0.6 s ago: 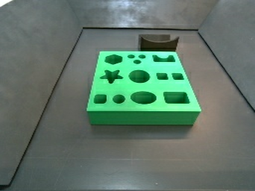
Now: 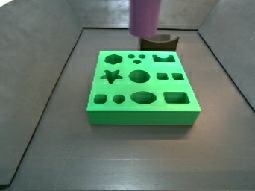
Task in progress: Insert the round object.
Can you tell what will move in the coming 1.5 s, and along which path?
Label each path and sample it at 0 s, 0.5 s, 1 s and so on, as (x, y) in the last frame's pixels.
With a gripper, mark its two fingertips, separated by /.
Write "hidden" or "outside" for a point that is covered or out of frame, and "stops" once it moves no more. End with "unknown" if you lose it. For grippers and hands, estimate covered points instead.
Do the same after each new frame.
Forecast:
purple cylinder: (145, 9) (155, 33) (142, 56) (140, 60)
robot gripper: outside (142, 32)/(169, 32) (130, 57)/(155, 57) (128, 60)/(153, 61)

